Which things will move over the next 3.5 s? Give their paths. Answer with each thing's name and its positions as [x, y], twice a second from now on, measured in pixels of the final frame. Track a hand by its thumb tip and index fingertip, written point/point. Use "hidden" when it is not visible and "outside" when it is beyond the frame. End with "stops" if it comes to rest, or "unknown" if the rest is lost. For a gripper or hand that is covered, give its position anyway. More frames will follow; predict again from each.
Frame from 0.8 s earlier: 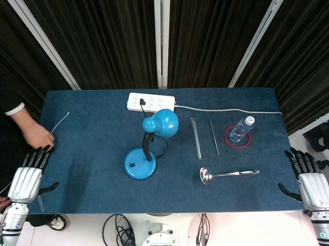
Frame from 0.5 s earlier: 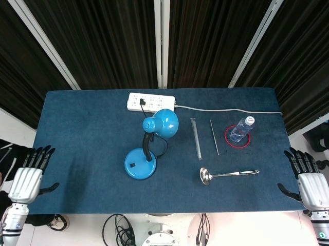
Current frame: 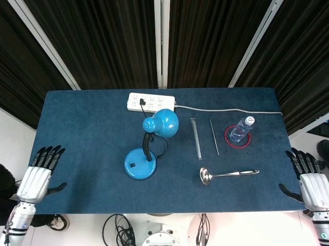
left robot hand: [66, 183]/[64, 149] [95, 180]/[103, 157] [111, 183]/[123, 162] [115, 184]/[130, 165] [116, 184]/[131, 165] [116, 184]/[131, 165] [111, 182]/[124, 161] [97, 173]/[100, 145]

